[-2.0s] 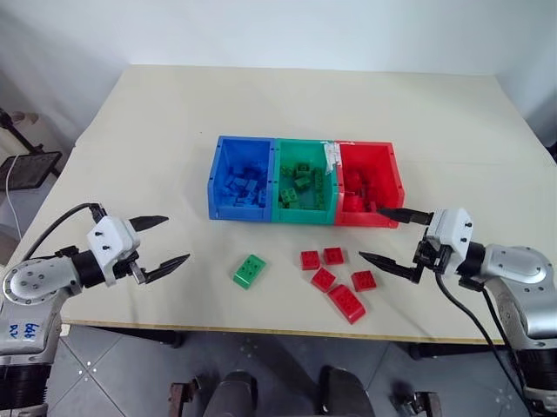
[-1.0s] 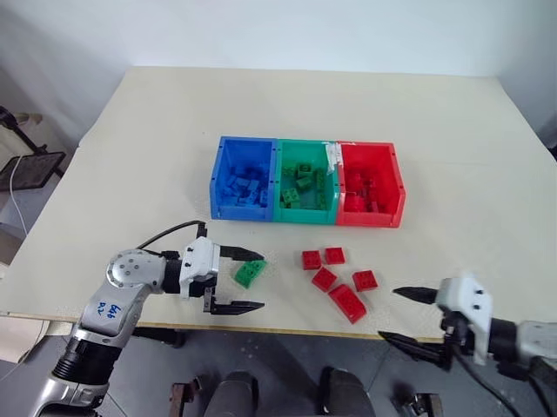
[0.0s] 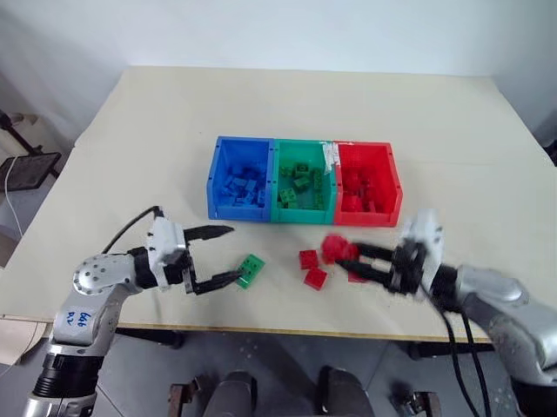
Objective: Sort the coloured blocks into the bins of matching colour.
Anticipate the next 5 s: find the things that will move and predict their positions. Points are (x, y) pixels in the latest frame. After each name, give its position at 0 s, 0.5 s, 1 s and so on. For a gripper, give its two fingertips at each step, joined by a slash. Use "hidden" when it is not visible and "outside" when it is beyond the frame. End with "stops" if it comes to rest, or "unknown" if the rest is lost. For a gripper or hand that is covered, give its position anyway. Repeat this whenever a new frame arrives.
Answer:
large red block: (339, 249) (354, 195) (360, 190) (354, 189) stops
small red block: (359, 273) (358, 273) (361, 275) (356, 272) (357, 238) (358, 195) (361, 180) stops
small red block: (332, 255) (332, 256) (335, 256) (330, 255) (330, 255) (330, 255) (329, 255) (327, 255) (328, 256) (350, 179) (371, 192)
left gripper: (235, 229)/(245, 272) (225, 223)/(239, 263) (231, 229)/(241, 272) (245, 241)/(252, 284) (235, 235)/(246, 275) (224, 227)/(241, 264) (225, 232)/(239, 271) (232, 244)/(240, 287) (230, 246)/(239, 289) (230, 238)/(240, 282) (230, 225)/(244, 265)
right gripper: (350, 247)/(336, 262) (382, 206)/(364, 229) (408, 213)/(388, 248) (393, 253)/(389, 294) (375, 224)/(365, 258) (374, 179)/(354, 206) (377, 199)/(361, 234) (369, 248)/(367, 284) (333, 248)/(332, 270) (358, 174)/(344, 190) (373, 165)/(352, 193)

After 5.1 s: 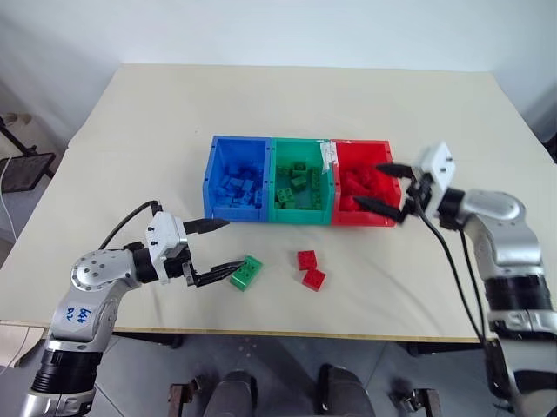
small red block: (363, 177) (363, 177) (363, 177) (363, 177) hidden (356, 175) (358, 176) (359, 176) hidden (352, 176) (353, 177)
small red block: (313, 279) (313, 278) (313, 277) (326, 235) (344, 177) (340, 177) (342, 177) (344, 177) (342, 177) stops
small red block: (306, 260) (304, 259) (301, 258) (300, 258) (297, 258) (296, 258) (296, 258) (297, 258) (338, 178) (340, 165) (342, 165)
left gripper: (230, 222)/(245, 262) (230, 239)/(238, 283) (227, 251)/(234, 296) (217, 221)/(235, 261) (210, 212)/(232, 248) (232, 239)/(238, 287) (229, 244)/(239, 289) (219, 243)/(232, 287) (222, 214)/(243, 252) (207, 214)/(229, 250) (181, 246)/(203, 277)
right gripper: (375, 167)/(352, 198) (361, 236)/(350, 270) (311, 263)/(301, 294) (328, 226)/(316, 242) (374, 165)/(355, 186) (388, 233)/(381, 274) (351, 241)/(347, 273) (300, 248)/(299, 267) (352, 170)/(337, 190) (364, 167)/(344, 204) (358, 232)/(358, 280)

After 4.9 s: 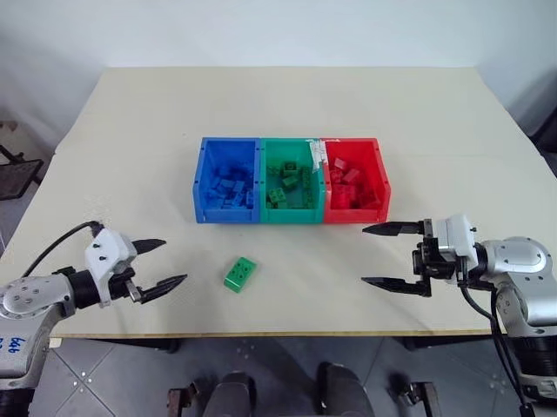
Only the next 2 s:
large red block: (345, 190) (353, 192) (359, 194) (355, 192) (350, 191)
small red block: (352, 176) (361, 178) (367, 180) (363, 179) (358, 177)
small red block: (366, 198) (376, 201) (382, 202) (378, 200) (372, 199)
small red block: (337, 175) (346, 177) (352, 178) (347, 177) (342, 176)
small red block: (340, 165) (350, 166) (356, 167) (352, 166) (346, 165)
green block: (239, 275) (246, 271) (249, 252) (284, 200) (296, 182)
left gripper: (166, 242)/(188, 275) (238, 263)/(264, 283) (238, 247)/(255, 260) (278, 185)/(302, 203) (278, 148)/(314, 182)
right gripper: (362, 230)/(361, 279) (344, 237)/(344, 286) (360, 241)/(352, 287) (396, 211)/(371, 244) (401, 197)/(372, 228)

